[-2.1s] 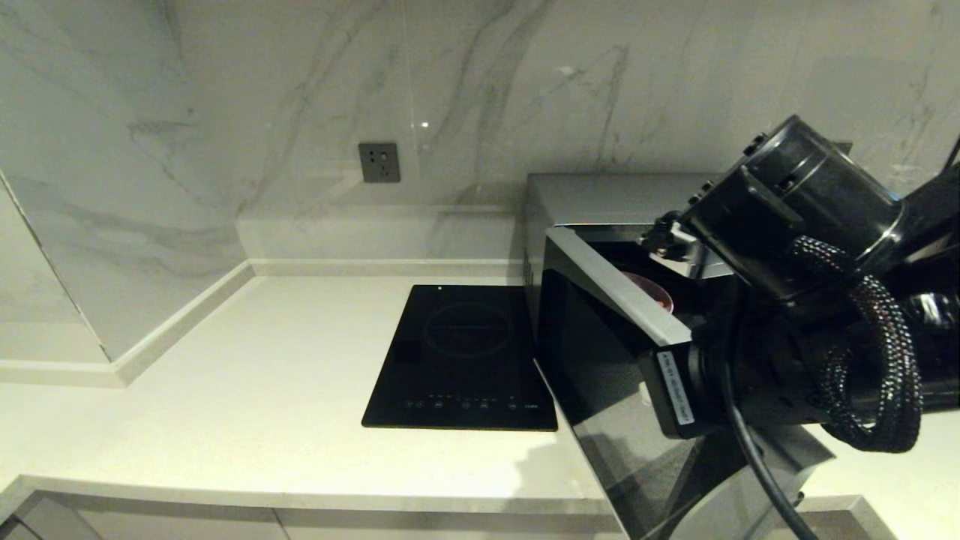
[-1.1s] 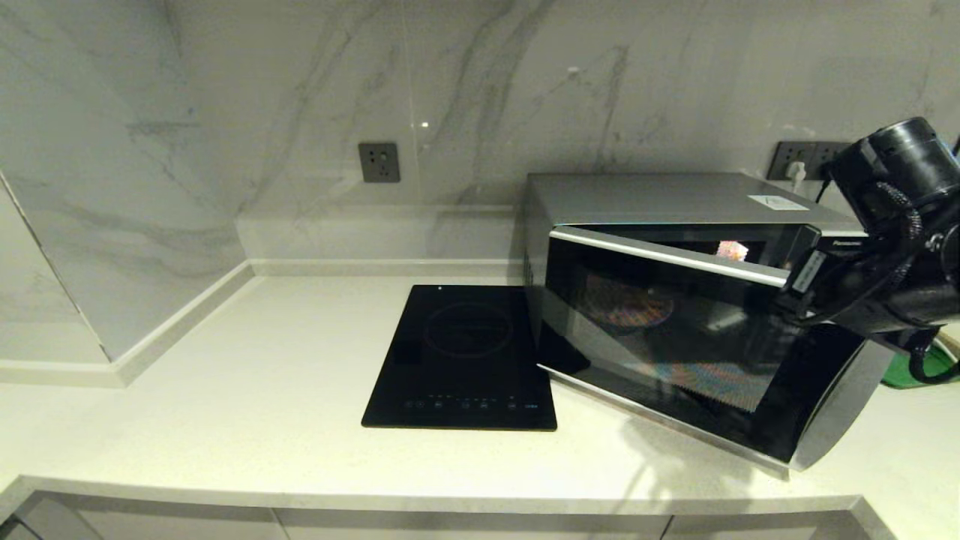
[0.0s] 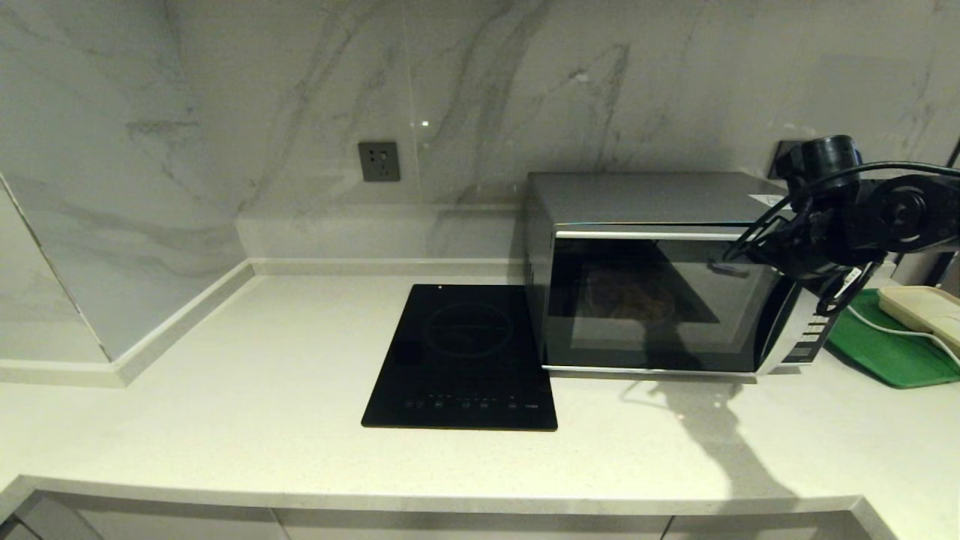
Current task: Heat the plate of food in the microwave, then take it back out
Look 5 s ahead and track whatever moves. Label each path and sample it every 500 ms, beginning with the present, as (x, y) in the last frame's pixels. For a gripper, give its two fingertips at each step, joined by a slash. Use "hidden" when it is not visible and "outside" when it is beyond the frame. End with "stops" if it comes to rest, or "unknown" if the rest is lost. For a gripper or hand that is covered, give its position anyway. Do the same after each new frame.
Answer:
robot's right gripper: (776, 260)/(777, 261) (765, 256)/(767, 257) (759, 242)/(760, 243) (695, 253)/(697, 254) (615, 250)/(617, 251) (594, 250)/(596, 250) (582, 241)/(583, 241) (585, 238)/(586, 238) (582, 230)/(584, 230) (626, 223)/(627, 223) (837, 277)/(839, 279)

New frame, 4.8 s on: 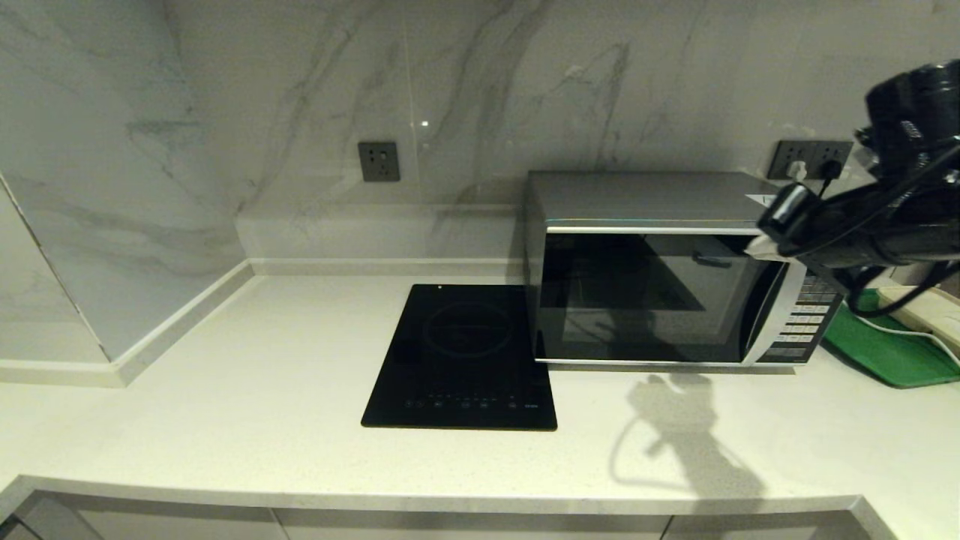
robot's right gripper: (746, 242)/(748, 243) (859, 350)/(860, 352) (823, 404)/(824, 405) (807, 395)/(808, 396) (777, 355)/(778, 356) (778, 344)/(778, 345) (782, 340)/(782, 341) (784, 339)/(784, 340) (800, 379)/(801, 380) (901, 343)/(902, 344) outside

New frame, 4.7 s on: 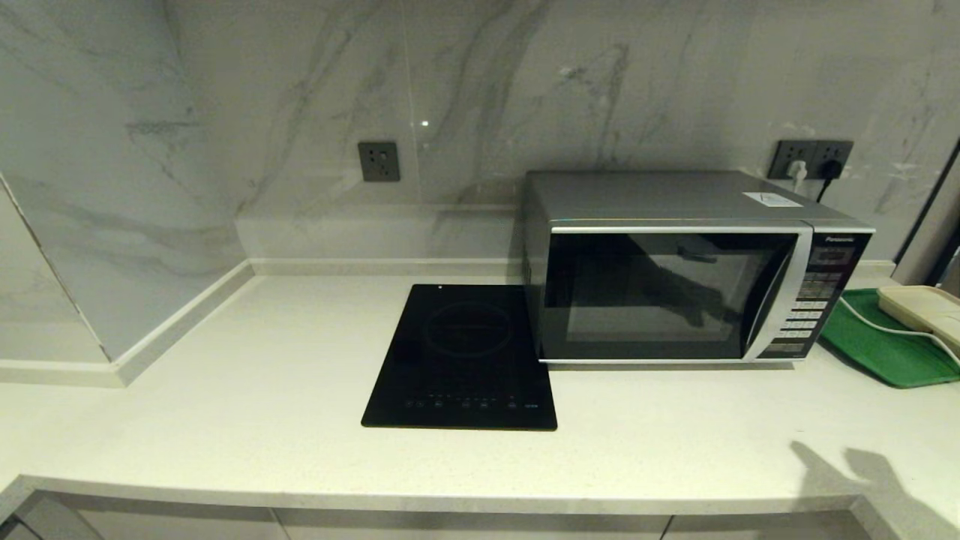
robot's right gripper: outside outside outside outside outside outside outside (904, 444)/(905, 443) outside outside (845, 280)/(848, 280)

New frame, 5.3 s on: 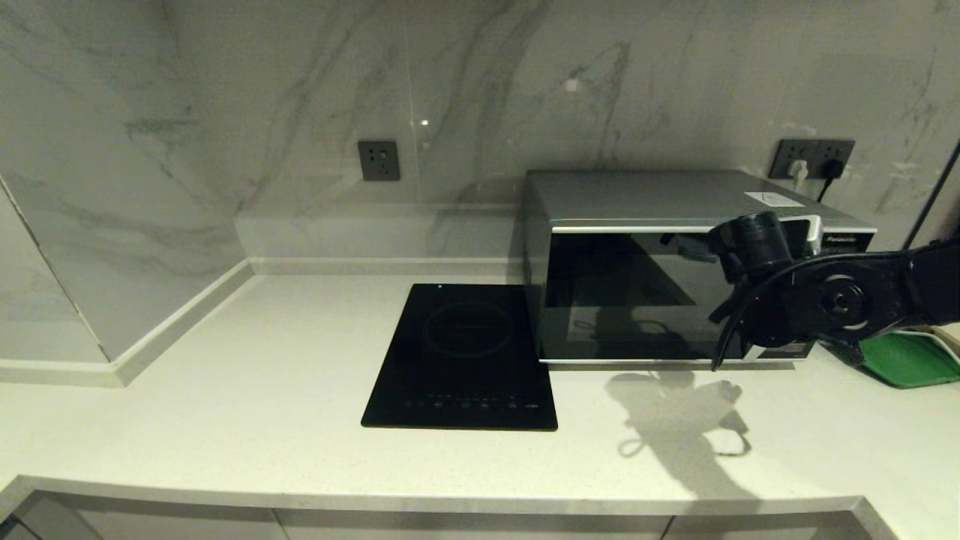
robot's right gripper: (802, 297)/(812, 298) (770, 308)/(823, 314) (755, 303)/(819, 311) (765, 297)/(831, 308) (762, 292)/(828, 304) (778, 297)/(846, 311) (789, 299)/(859, 317) (792, 311)/(869, 327) (732, 312)/(776, 318) (787, 234)/(789, 234) (820, 176)/(822, 177)

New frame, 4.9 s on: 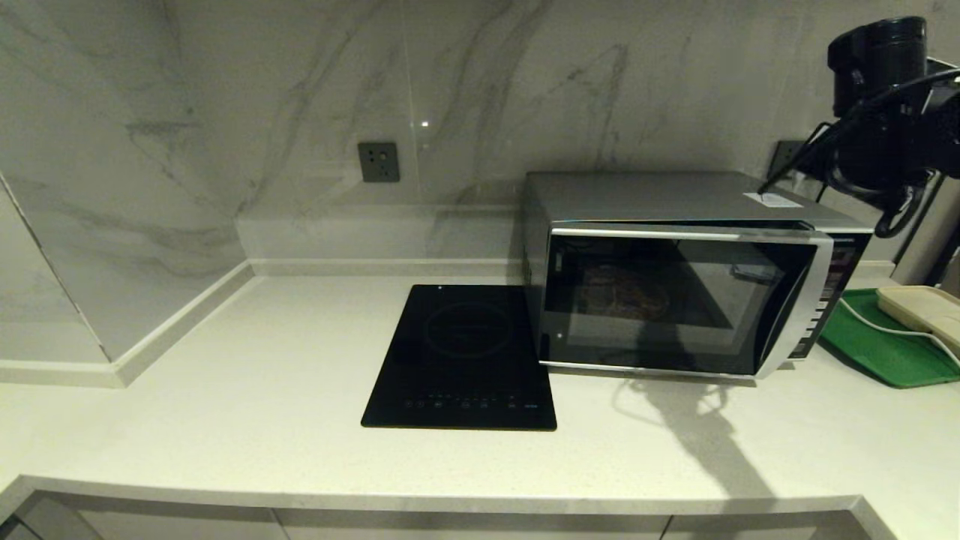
microwave door: (681, 301) (681, 301) (681, 302) (682, 303) (683, 305) (690, 318) (694, 334) (694, 350) (694, 365) (683, 384) (605, 399)
robot's right gripper: (829, 170)/(831, 171) (768, 225)/(770, 226) (777, 220)/(778, 222) (777, 215)/(778, 216) (768, 216)/(770, 217) (785, 241)/(787, 243) (854, 267)/(856, 268) (930, 304)/(933, 306) (892, 301)/(895, 303) (794, 338)/(796, 338) (766, 352)/(768, 353)

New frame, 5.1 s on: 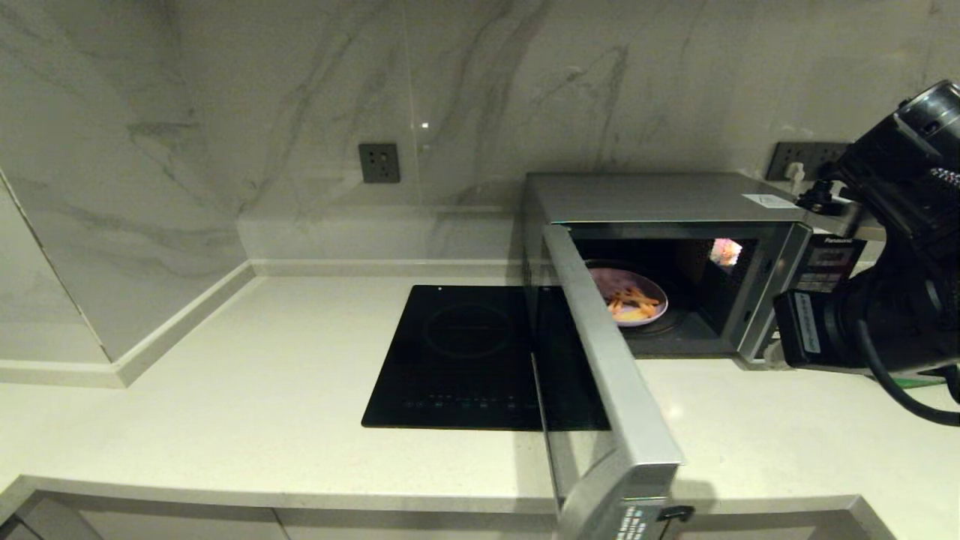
robot's right gripper: (761, 352)/(764, 353) (673, 365)/(675, 365) (650, 380)/(653, 380) (656, 355)/(659, 355) (719, 314)/(721, 315) (671, 298)/(691, 319) (660, 312)/(692, 346) (648, 310)/(683, 348) (641, 306)/(676, 344) (648, 310)/(688, 346) (650, 310)/(690, 346)

